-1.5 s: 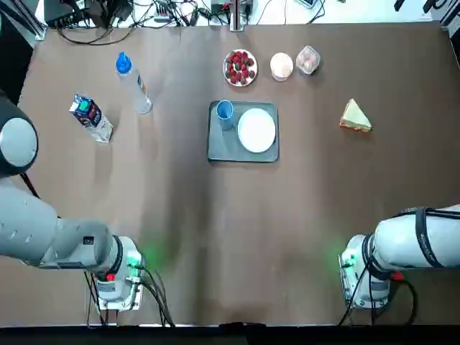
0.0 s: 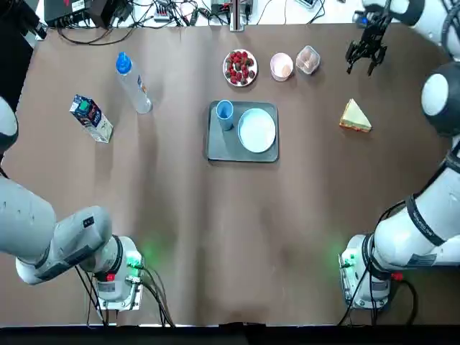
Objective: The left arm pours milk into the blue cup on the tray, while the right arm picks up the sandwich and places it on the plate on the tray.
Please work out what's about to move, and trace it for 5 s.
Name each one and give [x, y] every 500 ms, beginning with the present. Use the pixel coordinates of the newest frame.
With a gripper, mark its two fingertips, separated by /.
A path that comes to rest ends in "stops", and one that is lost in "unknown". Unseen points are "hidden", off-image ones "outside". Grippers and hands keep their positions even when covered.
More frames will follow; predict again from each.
triangular sandwich: [355, 117] [355, 118] [355, 118] [355, 120] [354, 123] [354, 127] [354, 121] [338, 108] [294, 113] [267, 117] [260, 122]
blue and white milk carton: [92, 119] [92, 119] [92, 119] [92, 119] [92, 119] [92, 119] [92, 119] [92, 119] [92, 119] [94, 118] [94, 109]
left gripper: [42, 37]/[47, 27] [46, 59]/[49, 45] [51, 81]/[51, 64] [57, 99]/[56, 79] [64, 109]/[65, 88] [72, 119]/[74, 97] [77, 124]/[78, 100] [83, 128]/[85, 104] [88, 132]/[92, 108] [95, 132]/[98, 110] [95, 124]/[98, 105]
right gripper: [349, 73]/[369, 75] [347, 86]/[366, 88] [345, 98]/[363, 101] [345, 108]/[360, 111] [348, 111]/[358, 114] [351, 115]/[356, 116] [350, 107]/[355, 109] [334, 92]/[339, 93] [291, 97]/[296, 98] [264, 102]/[269, 103] [259, 106]/[266, 106]

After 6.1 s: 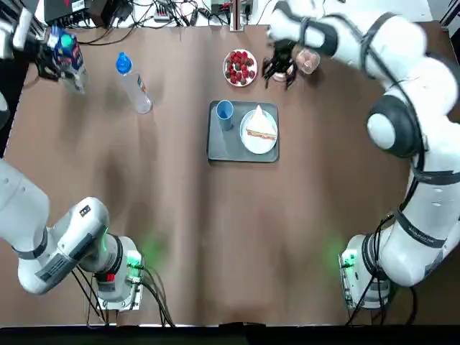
blue and white milk carton: [68, 59] [93, 39] [134, 51] [162, 77] [180, 96] [191, 101] [198, 103] [202, 101] [203, 101] [192, 82] [158, 53]
left gripper: [66, 78]/[73, 59] [88, 54]/[100, 42] [127, 64]/[138, 50] [155, 89]/[158, 70] [175, 106]/[177, 87] [187, 110]/[188, 91] [195, 112]/[195, 93] [199, 110]/[199, 92] [200, 110]/[201, 91] [188, 92]/[189, 74] [153, 66]/[155, 48]
right gripper: [266, 88]/[286, 89] [323, 59]/[344, 59] [357, 28]/[381, 27] [375, 10]/[403, 8] [385, 10]/[413, 9] stops

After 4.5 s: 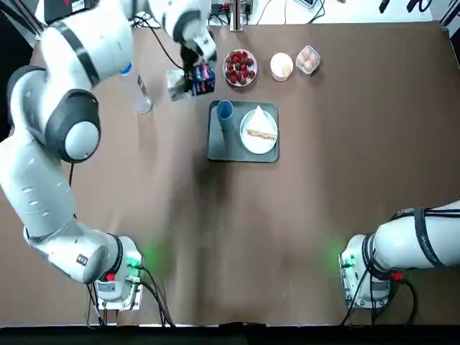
blue and white milk carton: [191, 81] [155, 51] [106, 34] [64, 40] [76, 82] [87, 97] [96, 106] stops
left gripper: [188, 91]/[188, 73] [151, 64]/[153, 46] [100, 47]/[110, 34] [63, 59]/[71, 41] [79, 98]/[83, 78] [90, 111]/[93, 92] [99, 119]/[102, 101] [100, 124]/[102, 105] [92, 130]/[92, 106] [68, 107]/[71, 83] [53, 57]/[61, 33]

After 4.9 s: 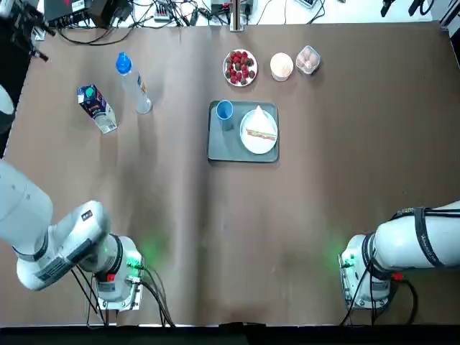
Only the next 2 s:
left gripper: [47, 59]/[54, 34] [92, 45]/[105, 29] [129, 47]/[130, 32] [128, 36]/[131, 21] [111, 30]/[116, 20]

